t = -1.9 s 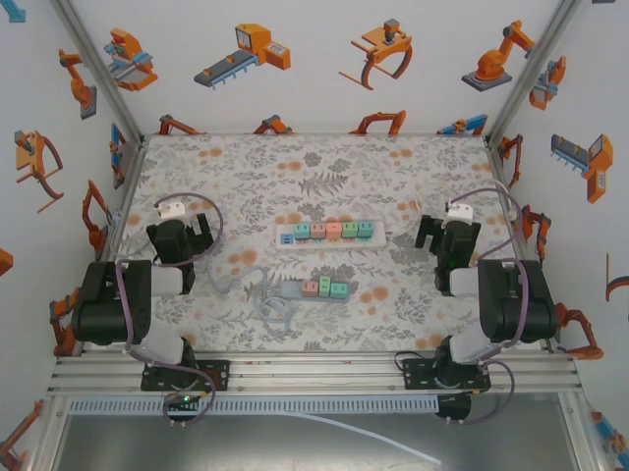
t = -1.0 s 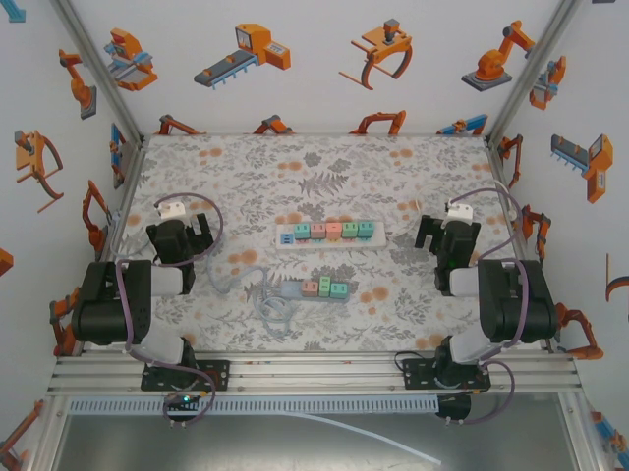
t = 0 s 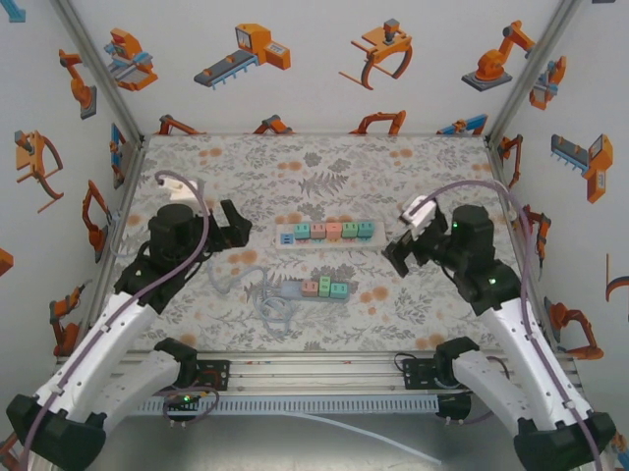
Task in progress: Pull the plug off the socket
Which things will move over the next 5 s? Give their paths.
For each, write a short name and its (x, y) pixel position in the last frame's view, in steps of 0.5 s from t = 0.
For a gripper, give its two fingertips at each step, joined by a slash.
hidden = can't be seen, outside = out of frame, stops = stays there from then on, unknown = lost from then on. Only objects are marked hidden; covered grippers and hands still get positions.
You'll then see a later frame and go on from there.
teal plug: (339, 290) (339, 290) (339, 290) (339, 290) (338, 290) (338, 291) (338, 293) (338, 294) (336, 286) (331, 266) (340, 229)
robot's left gripper: (209, 211)/(243, 208) (257, 262)/(292, 265) (268, 277)/(293, 277) (274, 278)/(293, 277) (276, 279)/(293, 277) (280, 280)/(296, 277) (280, 281)/(296, 278) (281, 281)/(296, 279) (281, 282)/(296, 279) (281, 282)/(296, 279) (272, 277)/(295, 275)
robot's right gripper: (378, 241)/(405, 211) (343, 302)/(349, 263) (328, 299)/(334, 277) (326, 295)/(330, 279) (325, 293)/(328, 282) (326, 293)/(329, 282) (328, 296)/(330, 285) (328, 296)/(331, 285) (329, 297)/(331, 285) (324, 268)/(328, 256) (333, 224)/(341, 216)

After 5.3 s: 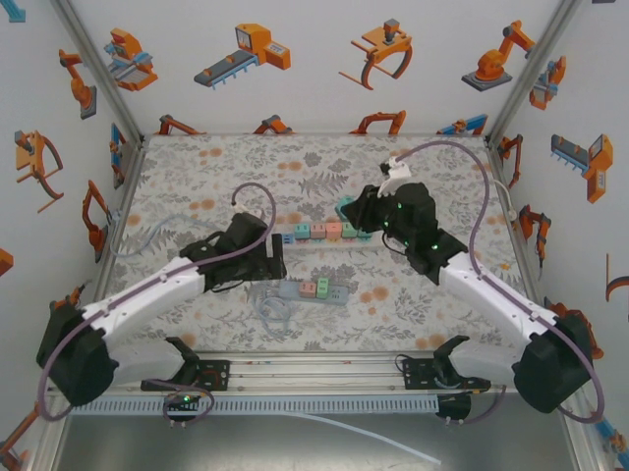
teal plug: (345, 207) (385, 218) (395, 261) (392, 268) (394, 269) (394, 269) (394, 269) hidden hidden hidden hidden
robot's left gripper: (256, 256)/(282, 255) (261, 227)/(288, 247) (277, 233)/(297, 259) (275, 233)/(296, 258) (274, 234)/(297, 257) (265, 232)/(293, 249) (254, 243)/(286, 249) (250, 255)/(284, 257) (254, 269)/(286, 271) (260, 270)/(291, 271) (269, 276)/(291, 277)
robot's right gripper: (349, 193)/(358, 192) (407, 205)/(413, 212) (409, 250)/(414, 259) (404, 254)/(411, 265) (417, 248)/(426, 262) (398, 204)/(415, 203) (334, 246)/(344, 221) (314, 294)/(312, 269) (307, 292)/(308, 268) (309, 296)/(310, 276) (308, 294)/(309, 278)

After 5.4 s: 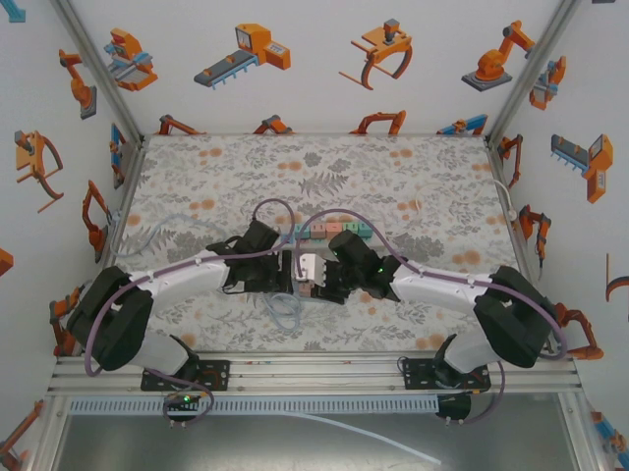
robot's right gripper: (308, 293)/(309, 277) (311, 295)/(312, 279) (312, 295)/(314, 279) (313, 294)/(315, 278) (316, 291)/(319, 276) (319, 292)/(322, 277) (319, 291)/(322, 276) (307, 282)/(313, 256) (311, 298)/(314, 275) stops

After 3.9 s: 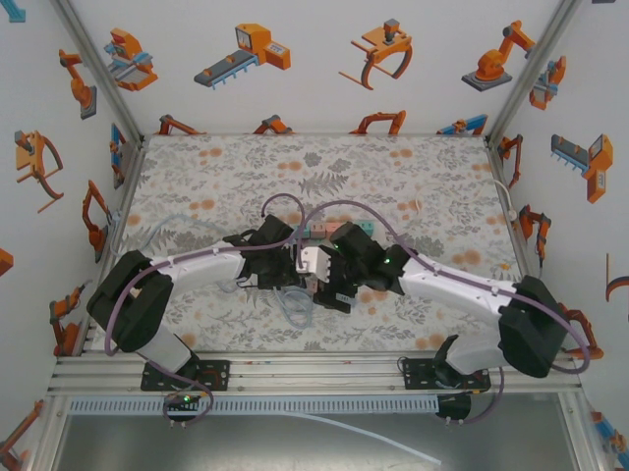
green plug: hidden hidden hidden hidden hidden (350, 233) hidden hidden hidden (369, 274) hidden
robot's left gripper: (282, 275)/(302, 273) (282, 275)/(302, 273) (282, 275)/(302, 273) (282, 274)/(302, 273) (281, 274)/(304, 272) (264, 258)/(296, 261) (264, 230)/(291, 254) (280, 245)/(295, 279) (273, 240)/(292, 273) (262, 234)/(288, 262) (245, 239)/(279, 241)
robot's right gripper: (313, 300)/(317, 272) (313, 297)/(315, 277) (313, 294)/(314, 280) (314, 294)/(315, 279) (314, 278)/(315, 262) (338, 237)/(349, 225) (353, 245)/(367, 237) (354, 252)/(367, 247) (358, 257)/(372, 252) (349, 241)/(375, 230) (309, 256)/(329, 238)

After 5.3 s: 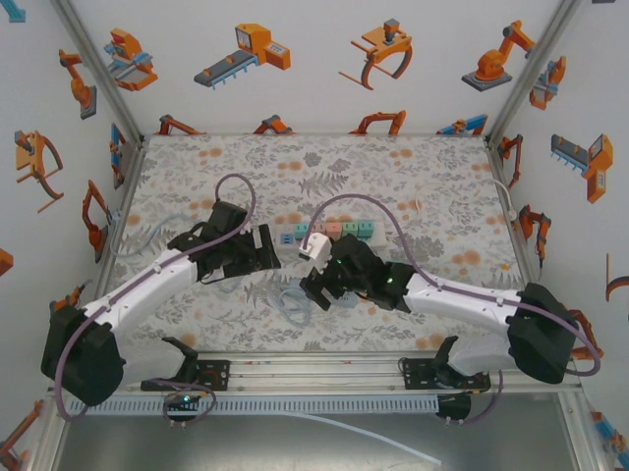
blue-grey power strip: (323, 292) (323, 292) (323, 292) (323, 292) (323, 292) (323, 293) (324, 293) (327, 292) (326, 292) (310, 288) (298, 284)
robot's left gripper: (251, 256)/(275, 250) (267, 272)/(286, 267) (279, 277)/(295, 275) (280, 278)/(295, 275) (279, 278)/(294, 275) (279, 278)/(294, 275) (278, 279)/(294, 275) (280, 278)/(296, 274) (279, 278)/(300, 274) (254, 274)/(274, 270) (258, 284)/(276, 280)
robot's right gripper: (300, 283)/(314, 260) (302, 292)/(309, 274) (303, 291)/(306, 280) (302, 291)/(305, 280) (302, 291)/(305, 280) (303, 289)/(307, 278) (303, 290)/(307, 279) (307, 288)/(311, 277) (304, 289)/(308, 278) (278, 282)/(281, 271) (269, 275)/(272, 265)

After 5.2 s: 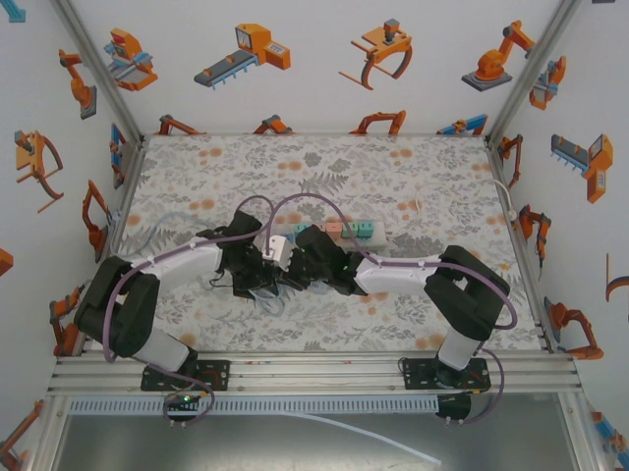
blue-grey power strip: (295, 282) (291, 288) (290, 288) (289, 288) (289, 289) (289, 289) (299, 287) (311, 278) (311, 282) (310, 285) (305, 289)
robot's left gripper: (257, 284)/(275, 280) (248, 288)/(269, 284) (247, 287)/(268, 278) (243, 278)/(260, 269) (250, 277)/(267, 269) (251, 280)/(268, 271) (261, 271)/(276, 264) (275, 257)/(287, 251) (282, 249)/(293, 243) (244, 279)/(267, 270) (230, 289)/(254, 279)
robot's right gripper: (268, 275)/(272, 264) (267, 283)/(270, 273) (266, 280)/(269, 270) (265, 281)/(268, 271) (264, 283)/(268, 273) (265, 283)/(268, 273) (275, 277)/(279, 267) (287, 259)/(293, 250) (290, 259)/(297, 250) (286, 272)/(291, 263) (277, 267)/(288, 250)

